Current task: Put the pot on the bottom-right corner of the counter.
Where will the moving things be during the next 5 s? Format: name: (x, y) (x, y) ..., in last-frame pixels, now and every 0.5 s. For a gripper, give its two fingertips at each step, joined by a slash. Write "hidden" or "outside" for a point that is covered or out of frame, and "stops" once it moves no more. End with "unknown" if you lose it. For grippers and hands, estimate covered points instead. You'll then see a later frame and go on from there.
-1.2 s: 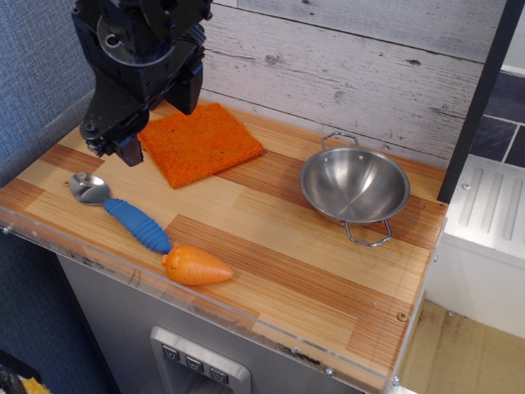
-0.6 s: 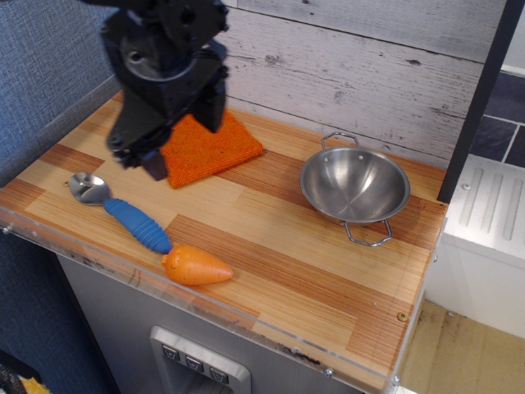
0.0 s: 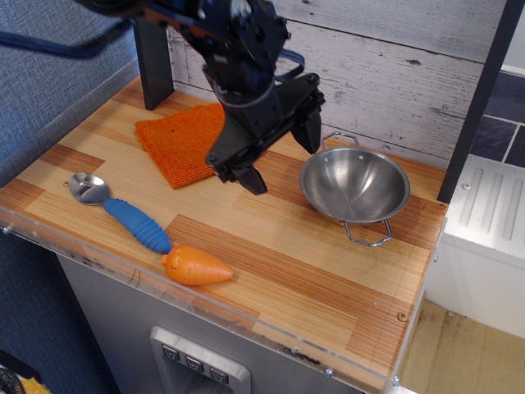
steel pot with two handles: (355, 186) (355, 186) (355, 186) (356, 185) (354, 180) (347, 184) (345, 203) (343, 223) (339, 265) (322, 277) (313, 285)
black robot gripper: (260, 193)/(313, 152) (278, 211)/(328, 175) (290, 218)/(332, 193) (305, 212)/(328, 202) (308, 203)/(321, 195) (300, 203)/(314, 196) (294, 210)/(307, 207) (288, 218)/(300, 218) (281, 247)/(294, 250) (262, 267)/(276, 271) (246, 277)/(273, 285)

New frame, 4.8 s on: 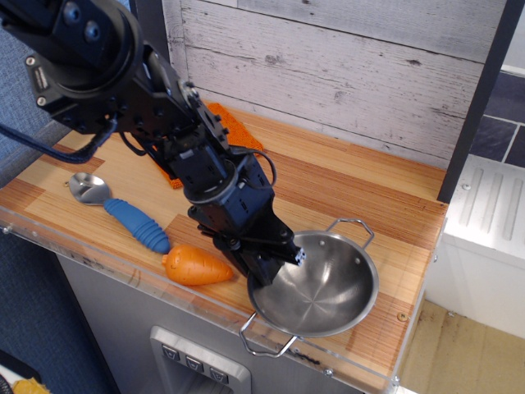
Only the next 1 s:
black robot gripper: (251, 279)/(265, 284) (237, 273)/(284, 287) (243, 235)/(299, 250)

